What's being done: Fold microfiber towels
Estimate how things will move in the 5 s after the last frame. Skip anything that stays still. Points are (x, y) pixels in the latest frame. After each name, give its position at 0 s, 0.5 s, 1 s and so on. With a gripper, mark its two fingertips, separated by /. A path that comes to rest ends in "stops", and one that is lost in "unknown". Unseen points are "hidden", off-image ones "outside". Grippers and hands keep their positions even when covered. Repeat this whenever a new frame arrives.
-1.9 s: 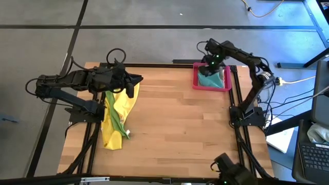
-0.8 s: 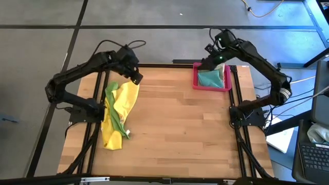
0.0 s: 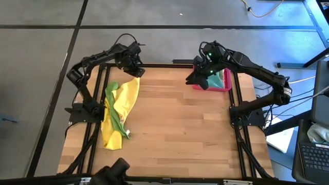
yellow microfiber towel: (126, 98) (127, 98) (127, 98) (139, 99) (151, 100) (158, 101) (157, 103) (156, 105) (155, 105) (156, 102) (160, 97)
robot's left gripper: (135, 76)/(138, 78) (135, 76)/(138, 78) (136, 79)/(140, 81) (142, 80)/(142, 80) (152, 84)/(152, 84) (155, 89)/(155, 89) (156, 87)/(156, 87) (156, 88)/(156, 88) (156, 88)/(156, 88) (157, 87)/(157, 87) (154, 78)/(155, 80)
robot's right gripper: (186, 84)/(186, 80) (183, 76)/(184, 72) (181, 72)/(183, 69) (181, 71)/(183, 67) (176, 73)/(177, 67) (165, 75)/(165, 70) (163, 81)/(162, 76) (159, 87)/(155, 79) (159, 84)/(157, 82) (159, 84)/(159, 84) (164, 80)/(164, 80)

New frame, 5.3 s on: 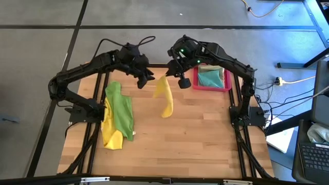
yellow microfiber towel: (165, 94) (166, 92) (168, 91) (169, 89) (170, 88) (170, 86) (172, 81) (174, 75) stops
robot's left gripper: (154, 75)/(155, 79) (155, 87)/(156, 91) (155, 80)/(156, 84) (158, 86)/(159, 90) (154, 90)/(156, 93) (155, 87)/(157, 91) (147, 81)/(148, 82) (150, 65)/(150, 66) (156, 78)/(157, 82) (159, 79)/(161, 84) (156, 78)/(158, 82)
robot's right gripper: (166, 76)/(165, 76) (168, 71)/(168, 70) (170, 72)/(170, 71) (170, 71)/(170, 71) (171, 68)/(171, 67) (171, 68)/(171, 67) (174, 62)/(174, 62) (175, 58)/(175, 57) stops

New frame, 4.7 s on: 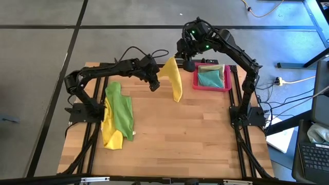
yellow microfiber towel: (173, 77) (172, 77) (172, 77) (172, 77) (172, 77) (170, 76) (165, 73) (162, 65) (163, 89) (167, 107) (166, 111)
robot's left gripper: (157, 80)/(159, 84) (155, 75)/(157, 79) (155, 76)/(157, 80) (157, 77)/(159, 81) (158, 81)/(160, 85) (159, 82)/(159, 84) (151, 72)/(151, 72) (141, 54)/(141, 54) (142, 91)/(142, 91) (146, 123)/(146, 123) (147, 107)/(147, 107)
robot's right gripper: (174, 58)/(174, 57) (174, 58)/(174, 57) (174, 58)/(174, 57) (174, 58)/(174, 57) (174, 58)/(174, 57) (174, 58)/(174, 58) (177, 55)/(177, 55) (179, 47)/(179, 47) (184, 94)/(184, 94) (191, 119)/(191, 118) (186, 104)/(186, 104)

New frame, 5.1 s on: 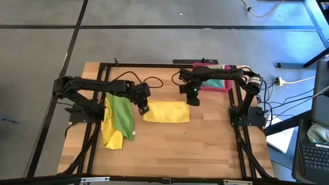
robot's left gripper: (146, 104)/(146, 104) (145, 102)/(145, 102) (145, 104)/(145, 104) (145, 114)/(145, 114) (145, 102)/(145, 102) (146, 103)/(146, 103) (145, 99)/(146, 101) (148, 102)/(149, 104) (146, 113)/(146, 116) (143, 115)/(142, 121) (143, 114)/(141, 120)
robot's right gripper: (187, 104)/(187, 104) (188, 105)/(188, 105) (189, 105)/(189, 105) (191, 118)/(191, 118) (188, 107)/(188, 107) (187, 104)/(187, 103) (188, 105)/(189, 101) (192, 111)/(192, 108) (197, 109)/(198, 107) (199, 111)/(198, 109) (193, 107)/(194, 105)

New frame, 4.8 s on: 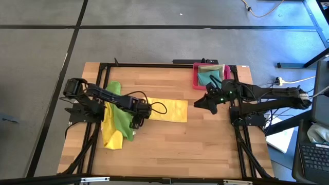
yellow microfiber towel: (164, 109) (165, 110) (168, 110) (171, 110) (173, 110) (173, 110) (173, 110) (172, 111) (175, 111) stops
robot's left gripper: (143, 114)/(141, 120) (143, 115)/(142, 120) (146, 120)/(146, 120) (154, 118)/(154, 118) (154, 120)/(154, 120) (155, 120)/(155, 120) (156, 120)/(156, 120) (155, 114)/(155, 115) (154, 115)/(154, 119) (163, 118)/(163, 123) (163, 117)/(163, 122)
robot's right gripper: (194, 107)/(194, 104) (190, 107)/(191, 105) (181, 114)/(182, 110) (174, 116)/(174, 111) (158, 125)/(157, 118) (157, 123)/(156, 116) (156, 121)/(156, 118) (160, 121)/(160, 121) (164, 117)/(164, 117) (167, 117)/(167, 117) (167, 122)/(167, 121)

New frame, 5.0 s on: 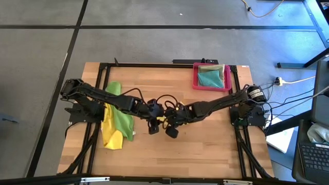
yellow microfiber towel: (176, 113) (176, 115) (179, 121) (182, 129) (186, 132) (188, 130) (188, 128) (187, 126) (187, 124) (187, 120) (187, 118)
robot's left gripper: (163, 117)/(163, 122) (161, 123)/(161, 128) (161, 121)/(162, 126) (162, 119)/(163, 123) (164, 113)/(166, 118) (165, 113)/(166, 118) (177, 119)/(176, 124) (180, 116)/(179, 121) stops
robot's right gripper: (167, 122)/(167, 121) (167, 123)/(168, 122) (169, 127)/(170, 127) (177, 143)/(177, 143) (184, 140)/(184, 140) (189, 129)/(190, 129) (188, 123)/(188, 123) (185, 125)/(185, 125) (189, 120)/(189, 120) (191, 114)/(191, 114) (197, 116)/(197, 115)

